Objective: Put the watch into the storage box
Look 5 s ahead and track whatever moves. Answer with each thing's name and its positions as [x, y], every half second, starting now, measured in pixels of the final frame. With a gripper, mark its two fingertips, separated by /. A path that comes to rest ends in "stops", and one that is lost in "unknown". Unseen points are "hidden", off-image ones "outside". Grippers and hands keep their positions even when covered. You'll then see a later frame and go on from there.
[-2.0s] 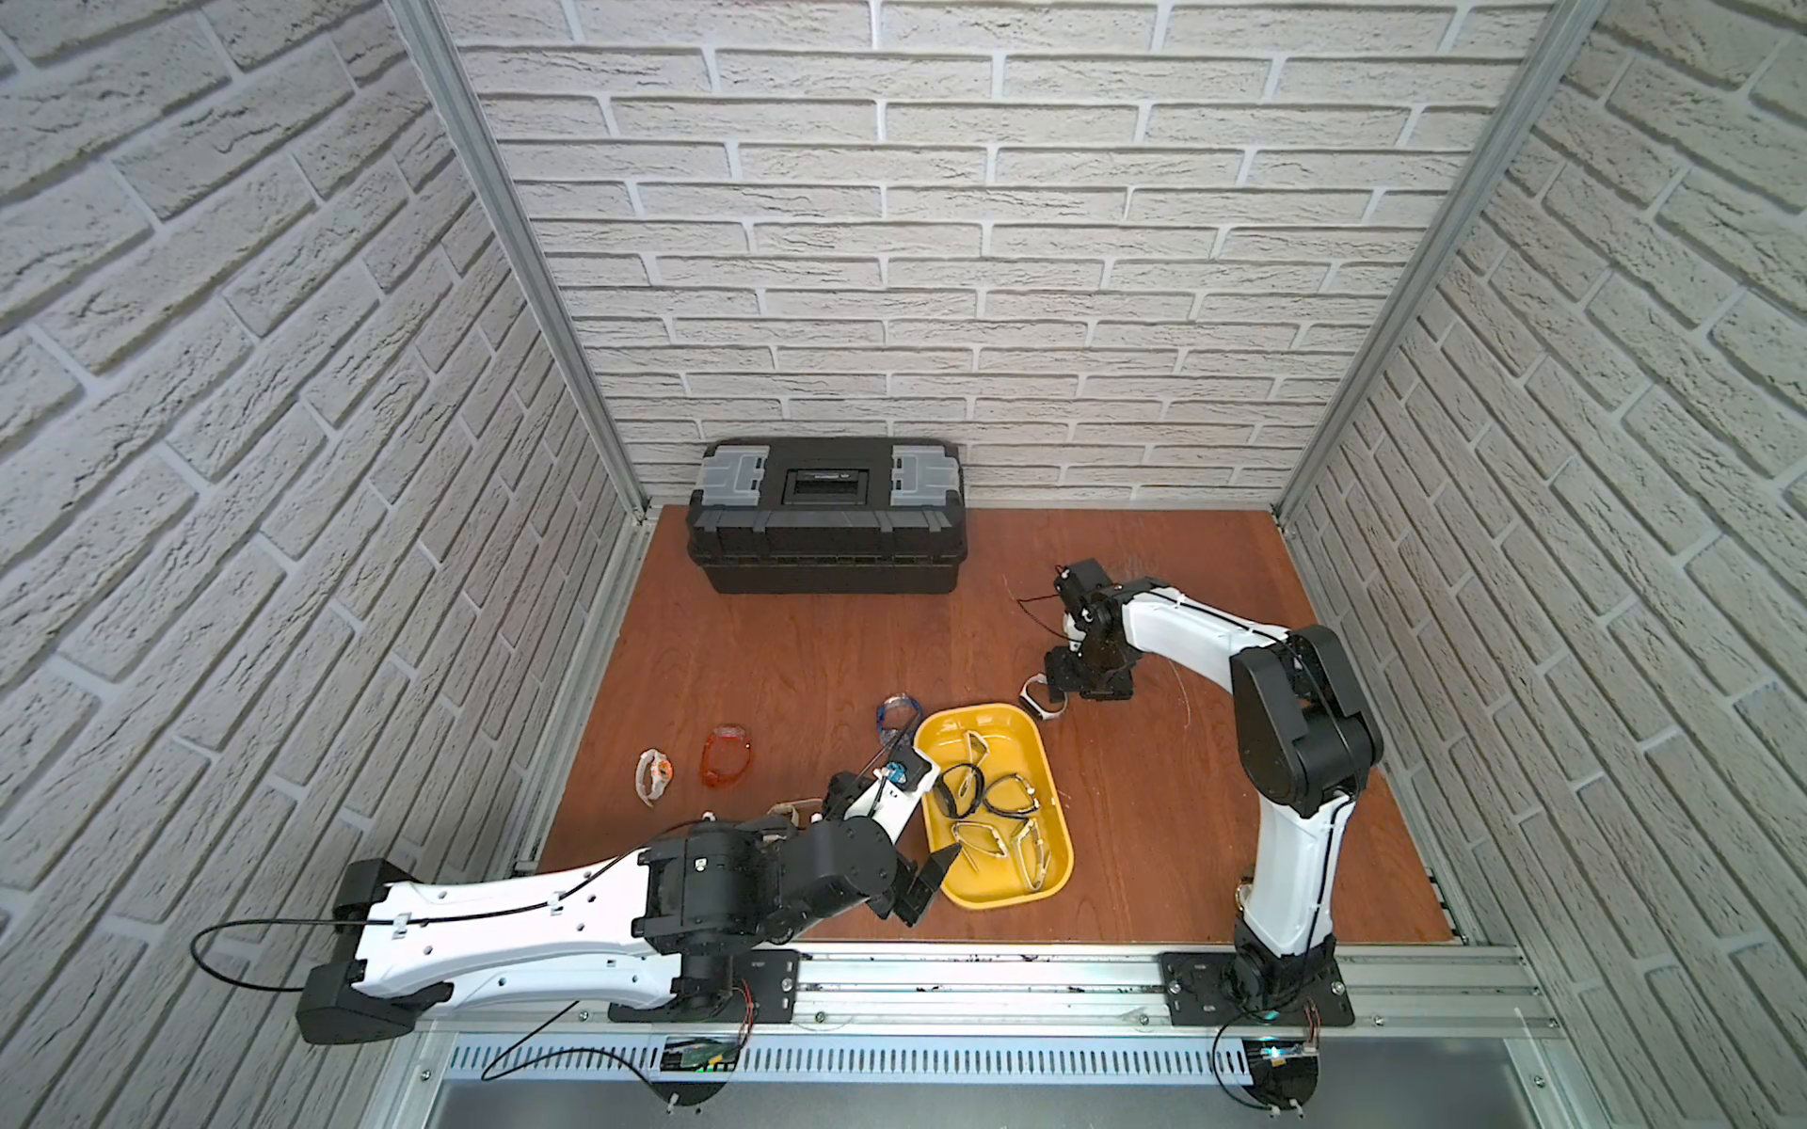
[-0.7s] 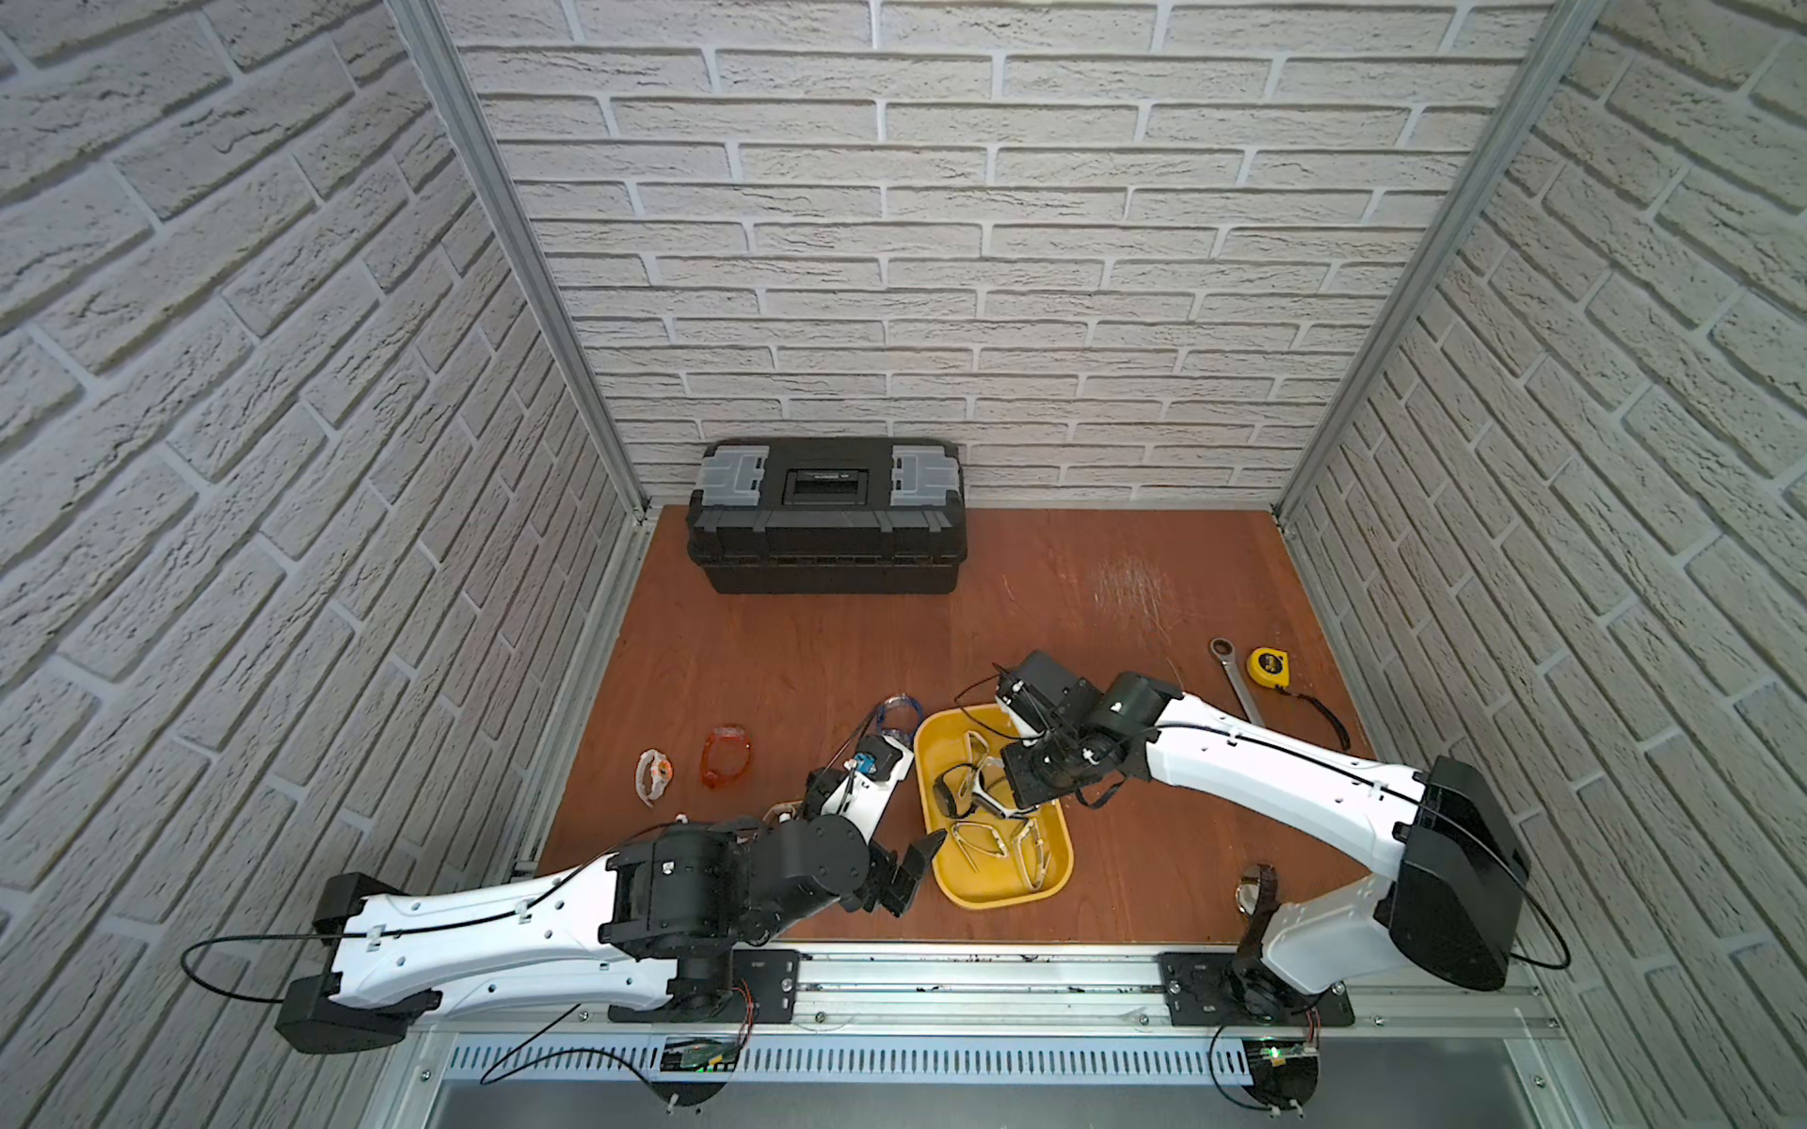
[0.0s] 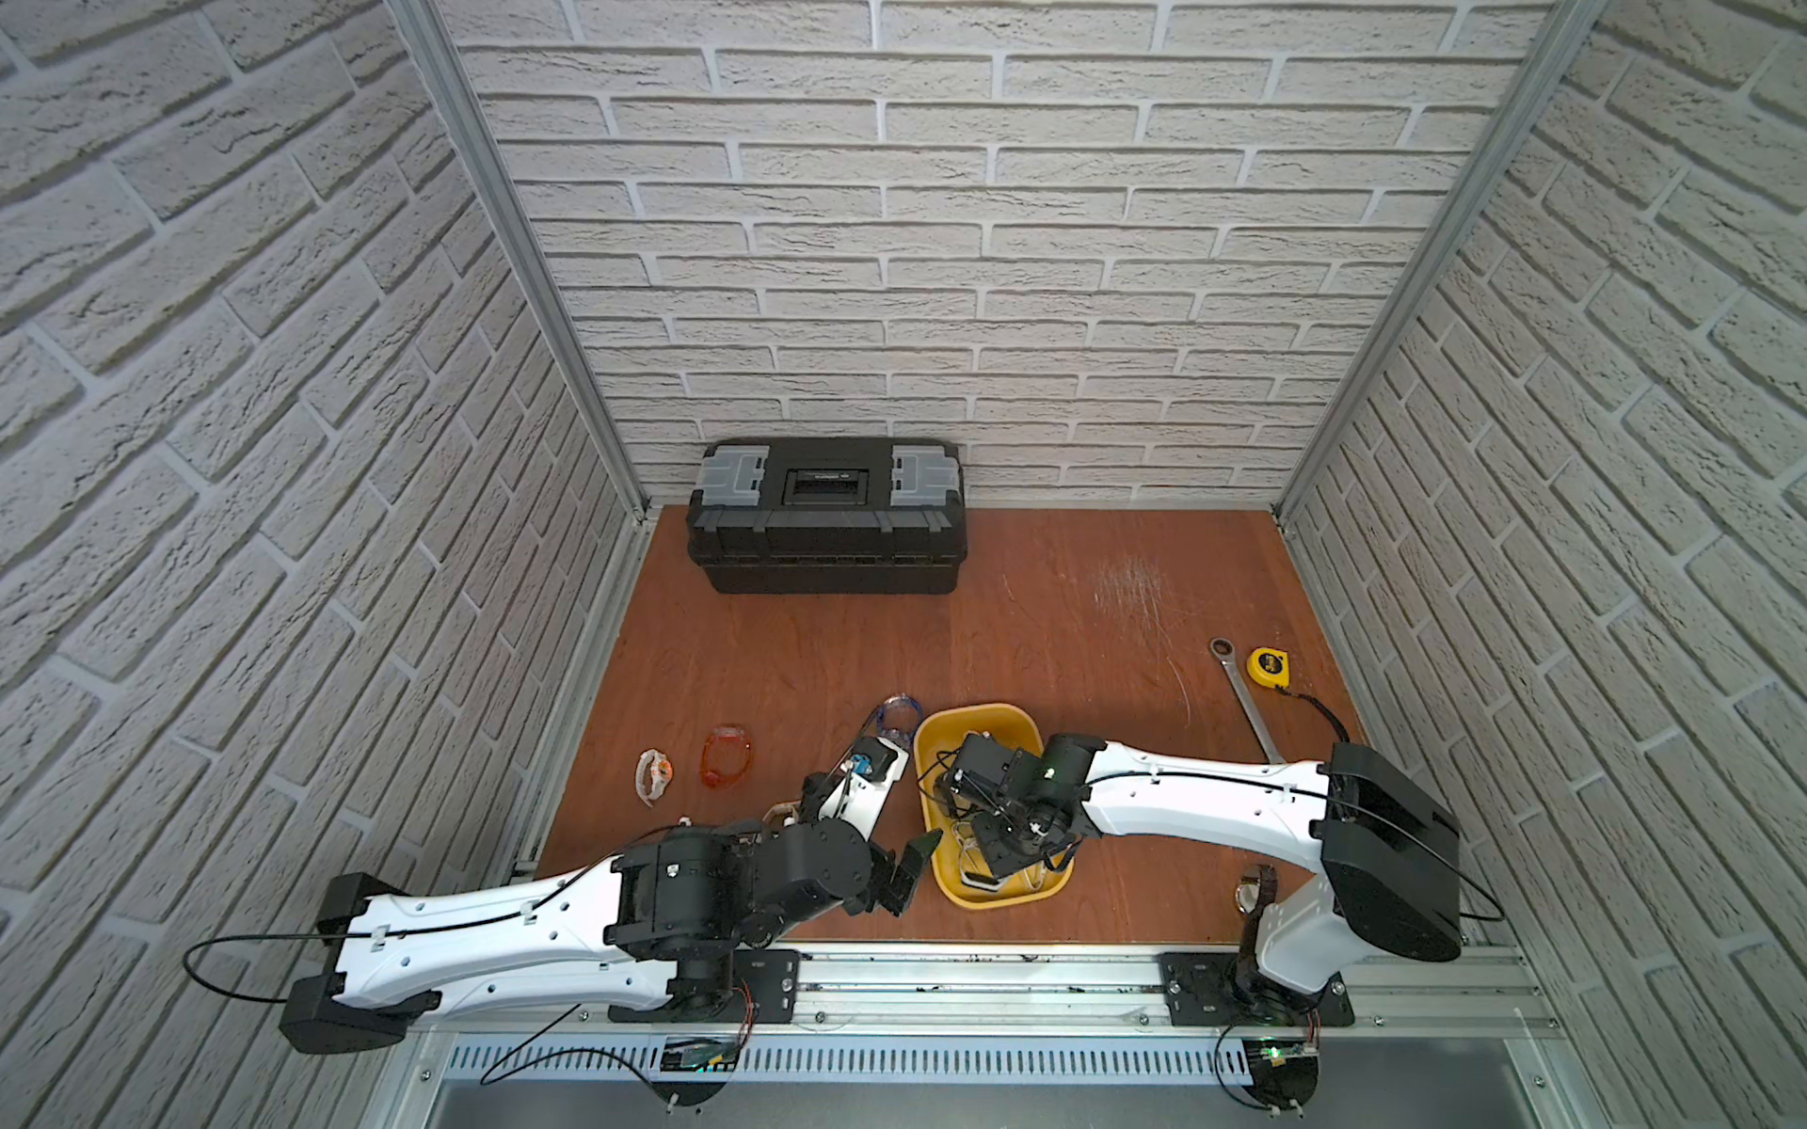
blue-purple watch: [898, 720] [898, 720] [898, 720] [898, 720] [898, 720] [887, 717] [949, 699] [989, 710] [1005, 728] [1007, 752] [1003, 773]
robot's left gripper: [870, 786]/[938, 835] [780, 772]/[857, 774] [803, 754]/[870, 732] [846, 696]/[892, 689] [863, 714]/[898, 715] [868, 714]/[875, 715] [911, 674]/[919, 677] [983, 702]/[990, 705] [988, 711]/[995, 714] [988, 730]/[996, 734] [981, 749]/[998, 758]
robot's right gripper: [988, 859]/[1019, 845] [985, 823]/[1051, 794] [1007, 832]/[1063, 788] [995, 846]/[1049, 797] [996, 844]/[1050, 795] [1001, 834]/[1057, 787] [1032, 803]/[1093, 764] [1068, 801]/[1130, 766] [1075, 802]/[1138, 769] stops

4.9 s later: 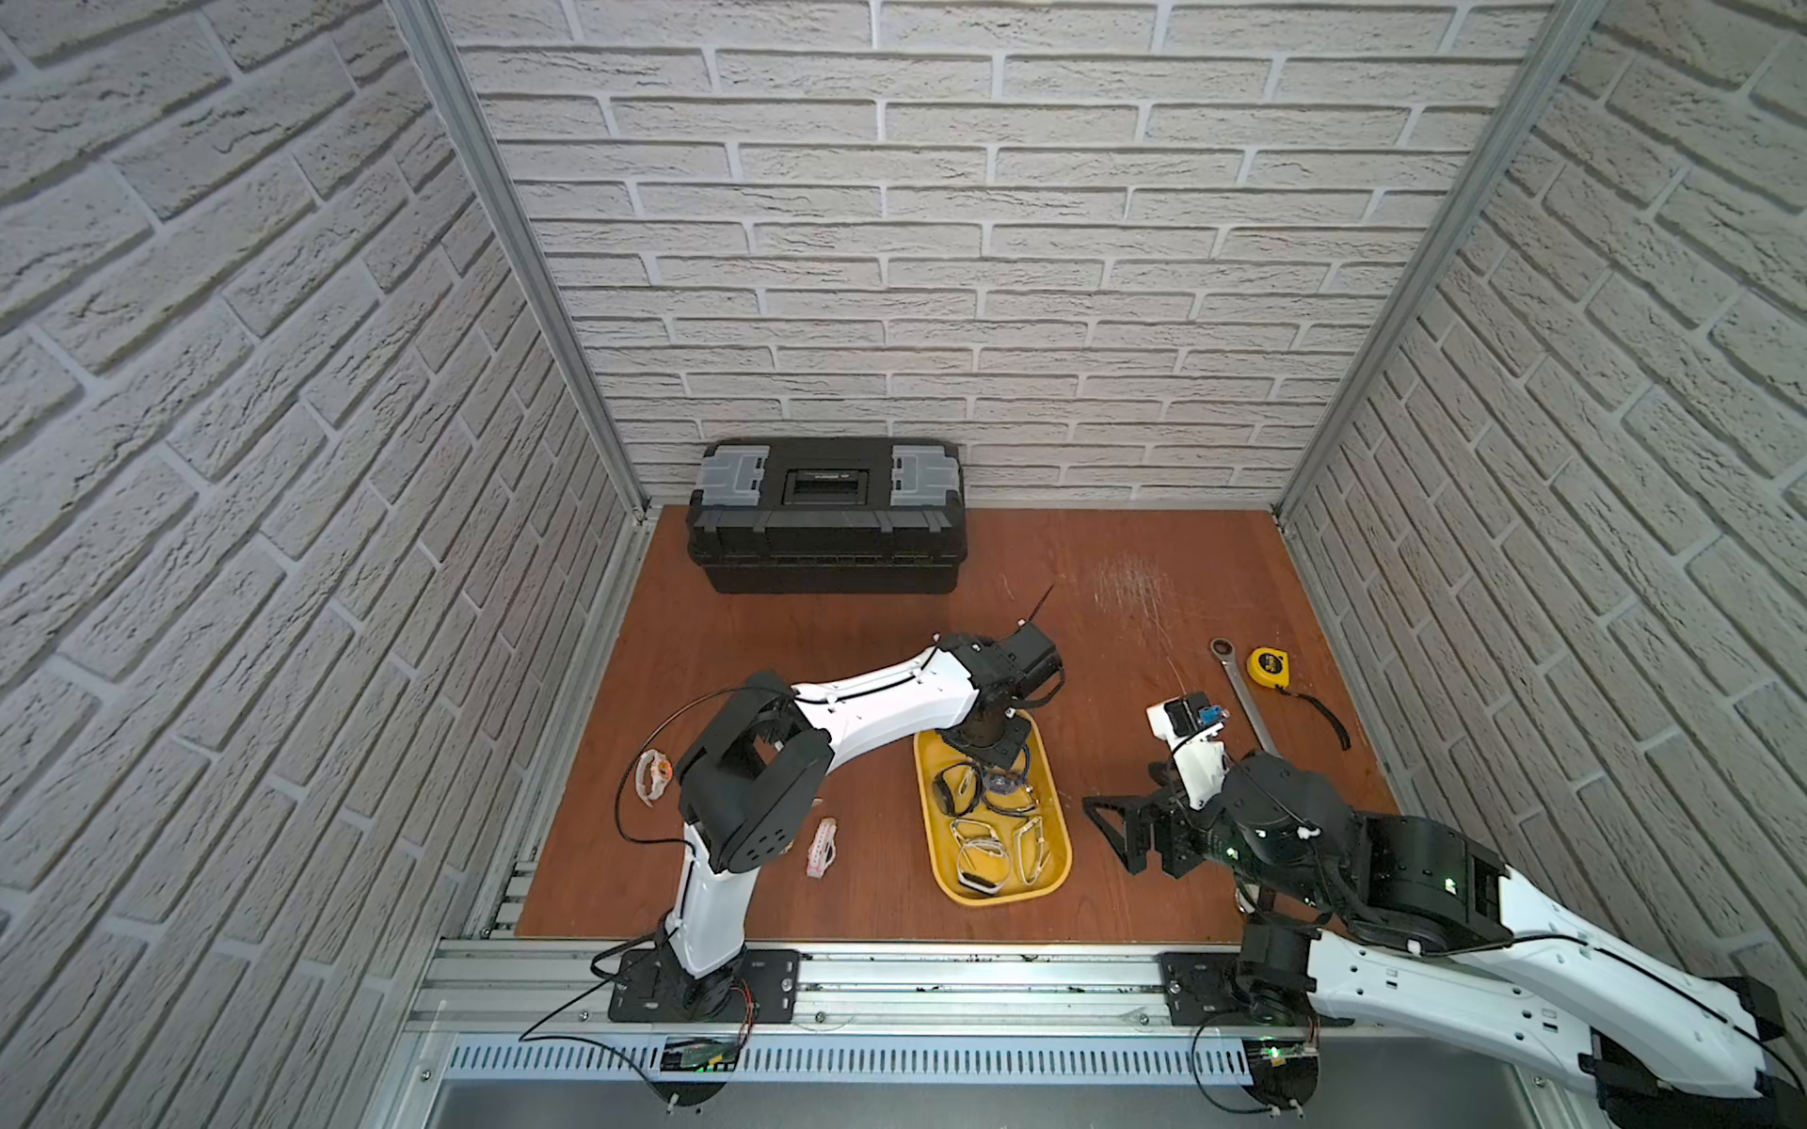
robot's left gripper: [983, 748]/[993, 754] [970, 739]/[1011, 761] [970, 708]/[1022, 730] [880, 720]/[945, 735] [847, 744]/[913, 754] [844, 746]/[911, 757] [839, 753]/[907, 763] [831, 759]/[898, 768] [823, 758]/[892, 765] [755, 750]/[833, 747] [720, 757]/[802, 749]
robot's right gripper: [1086, 802]/[1149, 771] [1083, 803]/[1147, 772] [1076, 803]/[1141, 772] [1034, 811]/[1101, 782] [994, 742]/[1045, 730] [983, 732]/[1024, 724] [971, 746]/[1008, 740] [962, 768]/[998, 762] [970, 761]/[1011, 753] [881, 808]/[935, 779] [815, 849]/[861, 825]

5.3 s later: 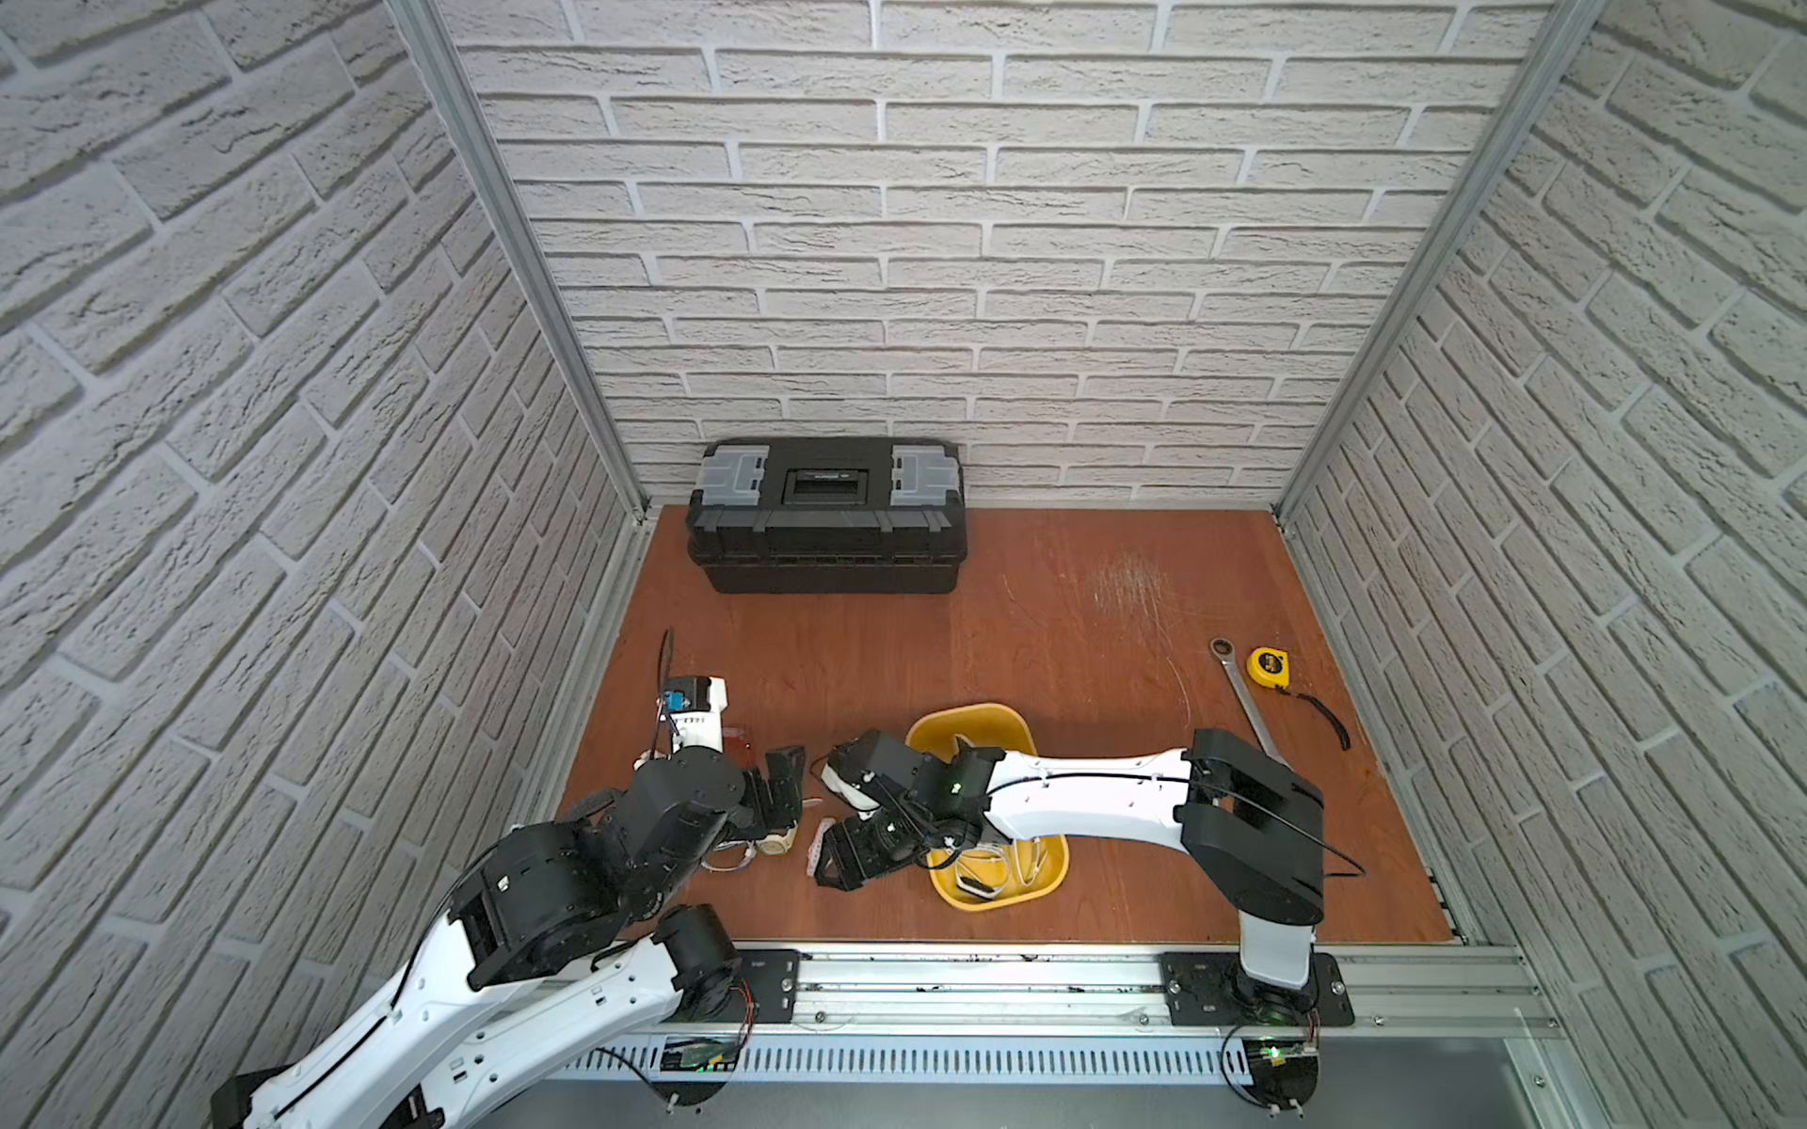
pale pink watch: [822, 847] [822, 847] [822, 847] [825, 840] hidden hidden hidden [999, 762] stops
robot's left gripper: [722, 758]/[805, 752] [719, 761]/[801, 756] [723, 765]/[805, 761] [721, 767]/[803, 764] [726, 765]/[808, 762] [746, 757]/[828, 759] [748, 760]/[830, 762] [748, 762]/[829, 764] [742, 764]/[824, 760] [698, 798]/[766, 757] [725, 751]/[770, 736]
robot's right gripper: [815, 878]/[855, 862] [789, 865]/[824, 854] [790, 864]/[815, 856] [801, 856]/[803, 855] [894, 763]/[897, 762] [980, 733]/[982, 732] [986, 739]/[988, 738] [989, 762]/[991, 761] [969, 741]/[1005, 726] [992, 740]/[1052, 715] [1009, 776]/[1069, 749]

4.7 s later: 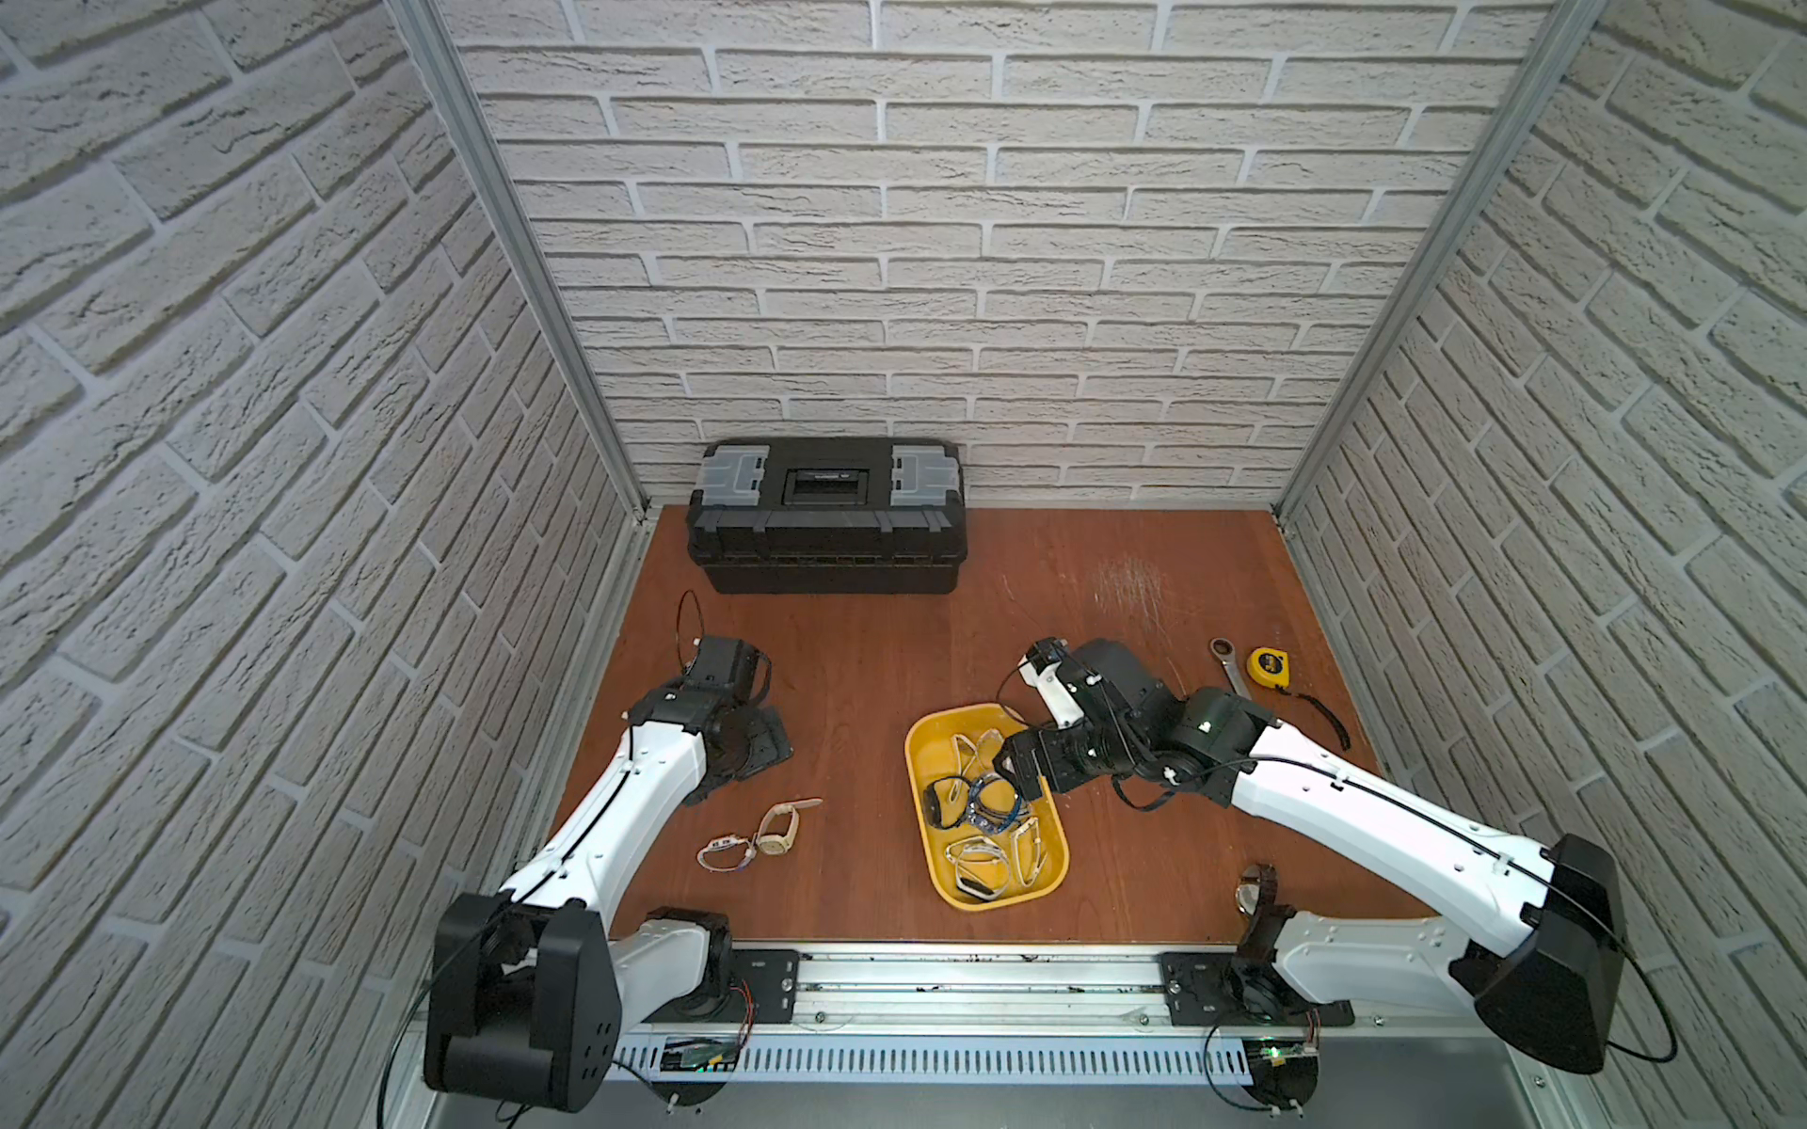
red-orange watch: hidden hidden [729, 751] [835, 716] [945, 704] [981, 714] [992, 724] [1002, 734] [986, 750] [969, 763] [960, 768]
robot's left gripper: [708, 781]/[773, 750] [730, 752]/[766, 742] [749, 748]/[754, 747] [849, 702]/[854, 702] [983, 707]/[989, 708] [1014, 714]/[1019, 715] [1036, 738]/[1041, 740] [1031, 741]/[1036, 742] [1014, 753]/[1020, 755] [994, 757]/[999, 759] [984, 773]/[989, 775]
robot's right gripper: [997, 764]/[1059, 738] [1012, 773]/[1072, 745] [1021, 773]/[1080, 745] [1054, 763]/[1117, 739] [1076, 768]/[1141, 746] [1083, 775]/[1148, 753] [1085, 778]/[1151, 756] [1085, 782]/[1150, 760] [1083, 782]/[1149, 760] [1081, 783]/[1147, 760] [1062, 783]/[1127, 762]

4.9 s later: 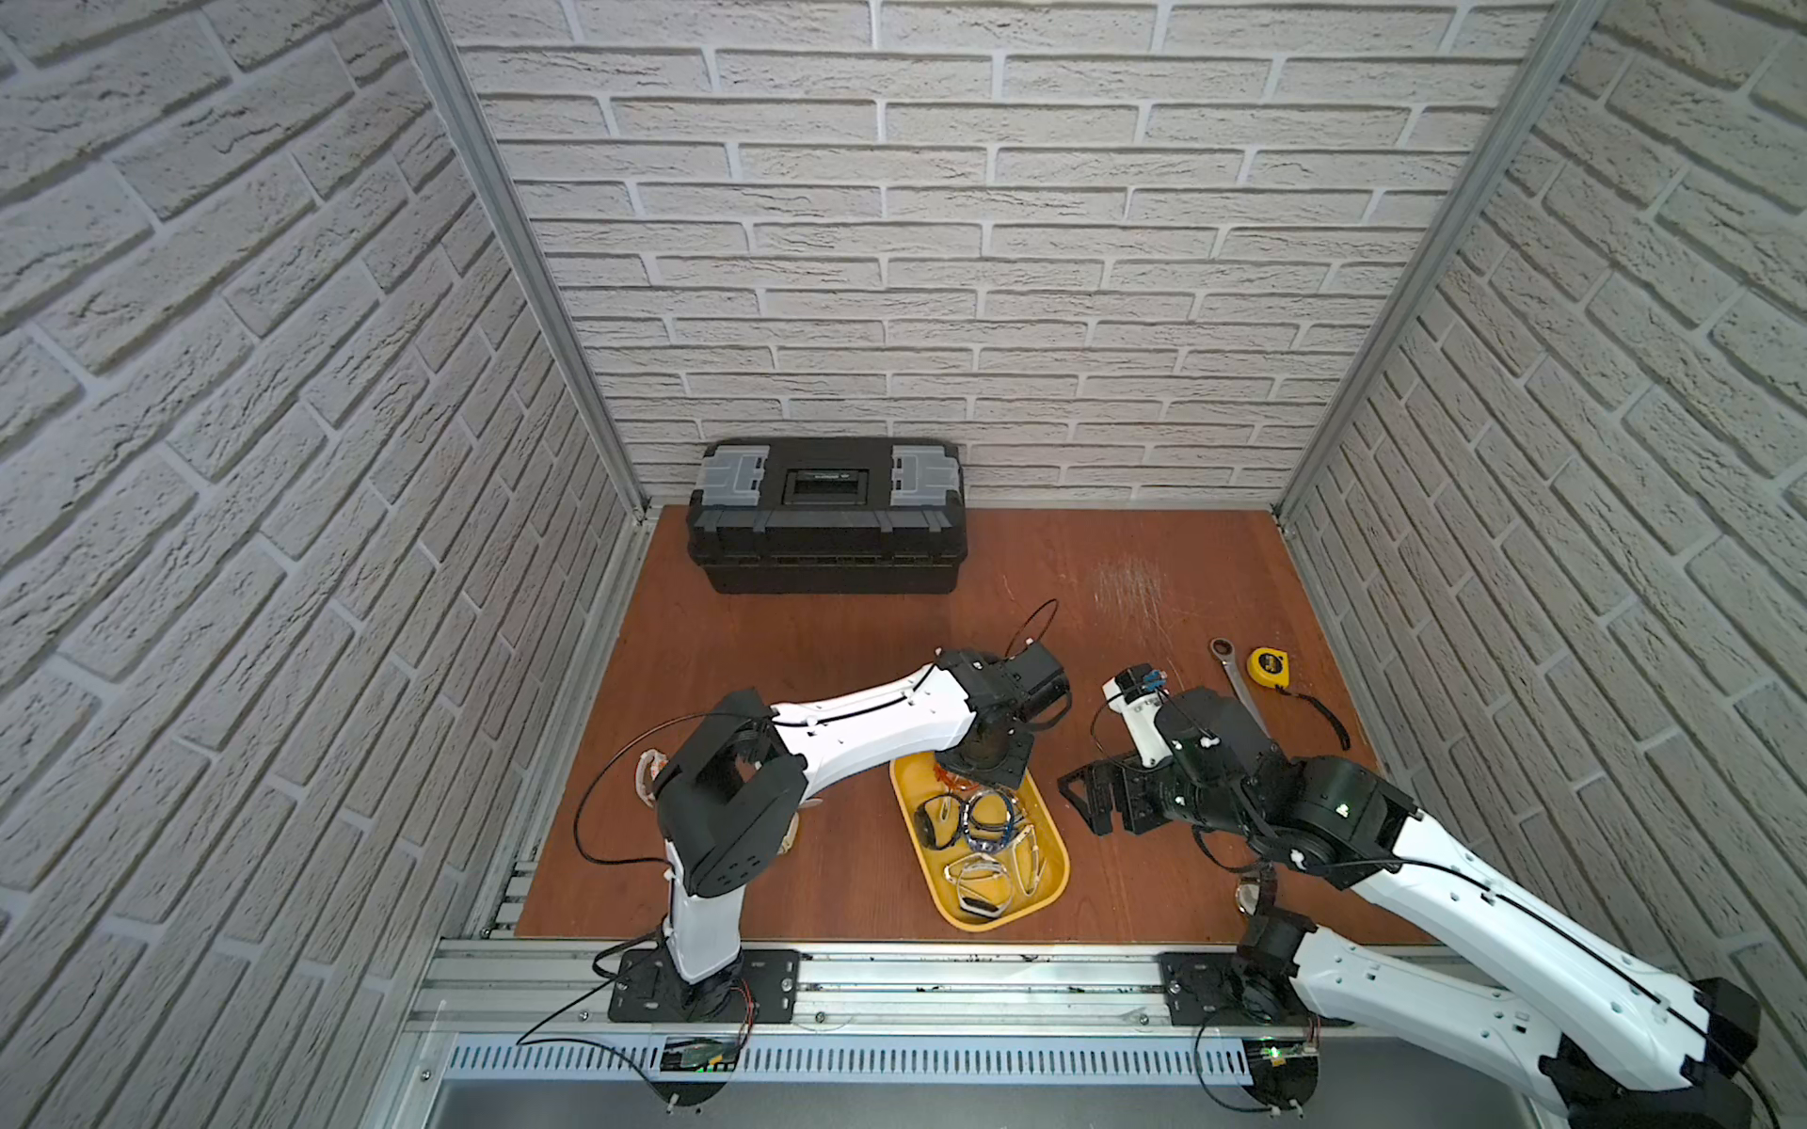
red-orange watch: [960, 768] [963, 768] [960, 765] [961, 762] [963, 759] [999, 754] stops
robot's left gripper: [986, 770]/[991, 772] [989, 772]/[994, 774] [977, 760]/[1018, 776] [915, 732]/[963, 739] [878, 775]/[889, 774] [919, 727]/[930, 726] [794, 714]/[863, 695] [784, 793]/[833, 780] [787, 802]/[828, 793] [785, 825]/[818, 818] [814, 821]/[817, 821]
robot's right gripper: [1062, 784]/[1127, 762] [1067, 781]/[1132, 759] [1068, 782]/[1132, 761] [1057, 774]/[1122, 755] [1052, 756]/[1122, 750] [1058, 761]/[1127, 757] [994, 775]/[1055, 756] [982, 765]/[1043, 741] [1008, 805]/[1063, 775] [1004, 816]/[1057, 782] [1006, 819]/[1060, 784]

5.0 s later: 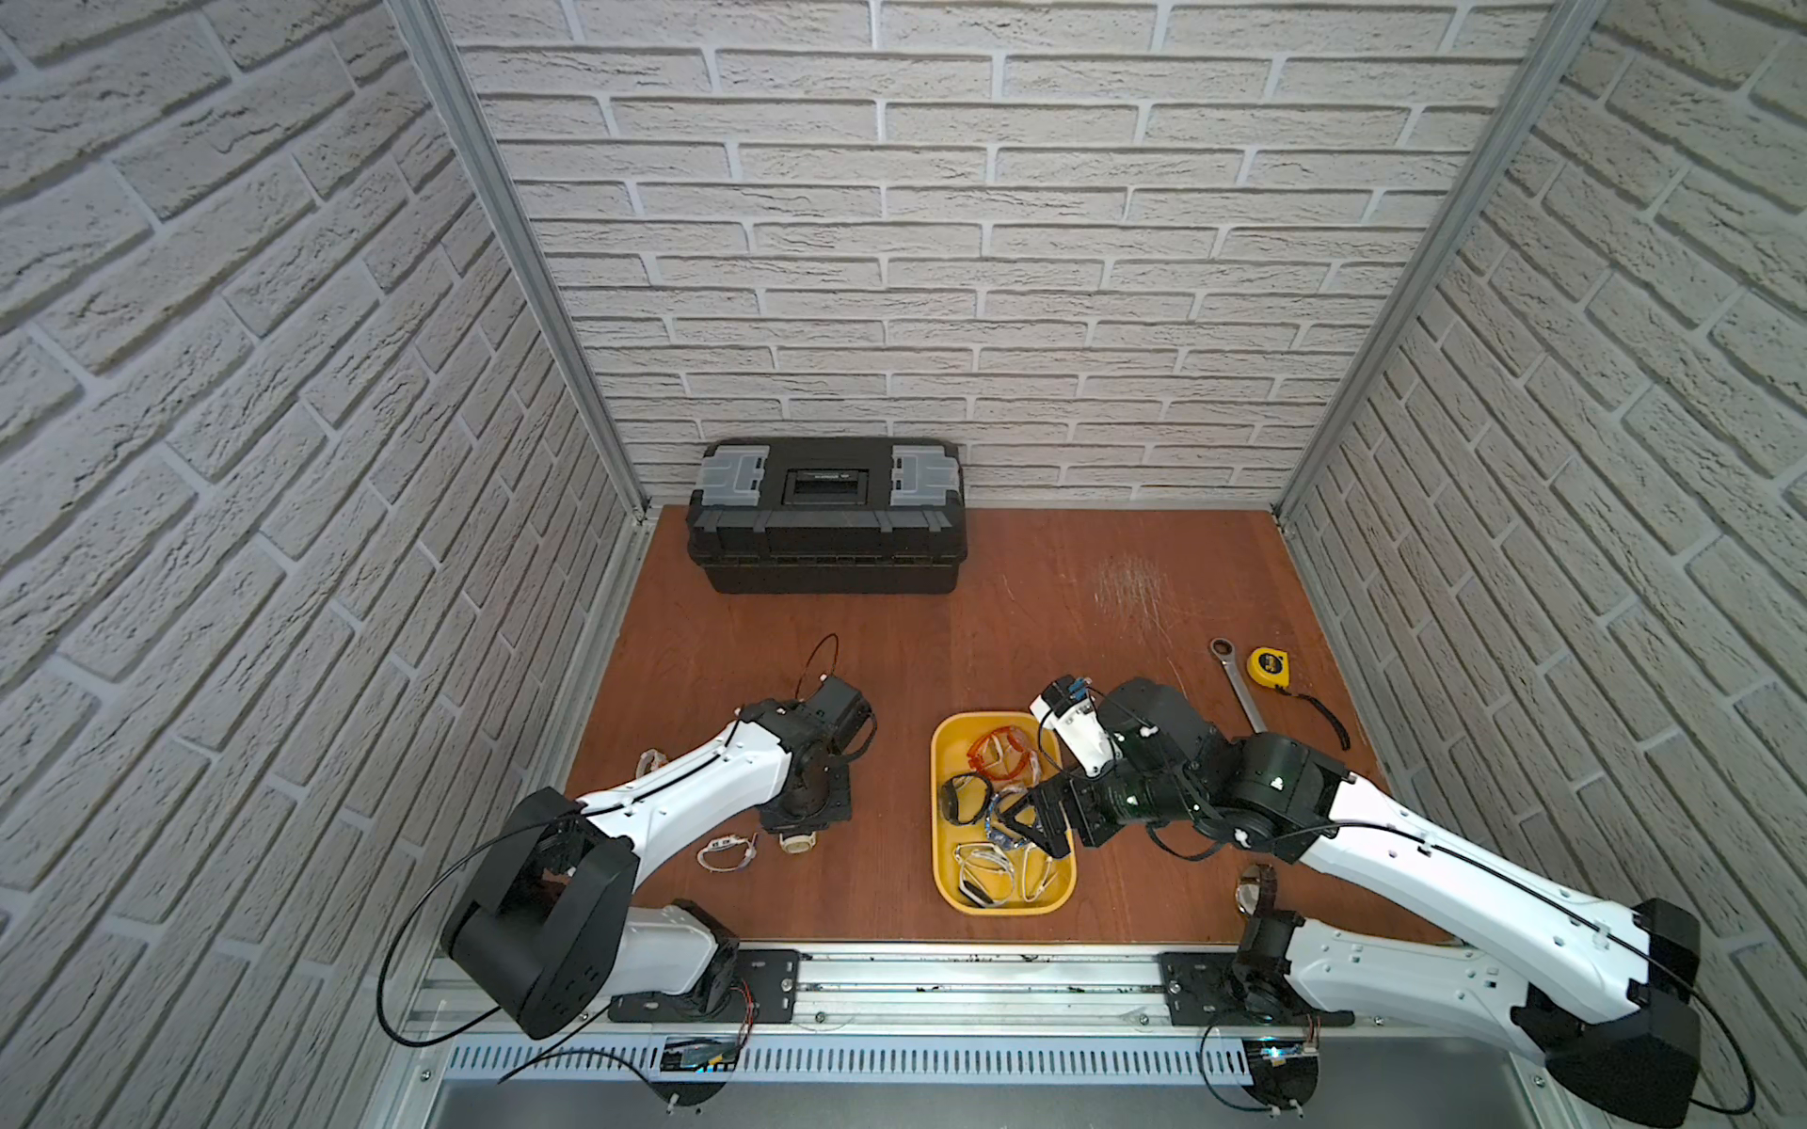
beige watch: [799, 827] [906, 780] [964, 802] [978, 826] stops
thin white watch: [726, 852] [726, 852] hidden hidden [726, 852] [726, 852] [726, 852] [730, 852] [734, 852] [761, 843] [841, 797]
robot's left gripper: [814, 821]/[817, 821] [917, 758]/[919, 759] [993, 810]/[995, 811] [988, 822]/[1007, 828] [976, 802]/[1022, 816] [870, 774]/[939, 774] [712, 833]/[781, 789] [732, 839]/[784, 808] [743, 853]/[788, 826] [778, 840]/[790, 834] [842, 783]/[846, 782]
robot's right gripper: [1006, 819]/[1060, 784] [1038, 811]/[1093, 777] [1077, 813]/[1133, 782] [1081, 815]/[1139, 784] [1082, 815]/[1140, 784] [1082, 814]/[1140, 784] [1071, 811]/[1130, 780] stops

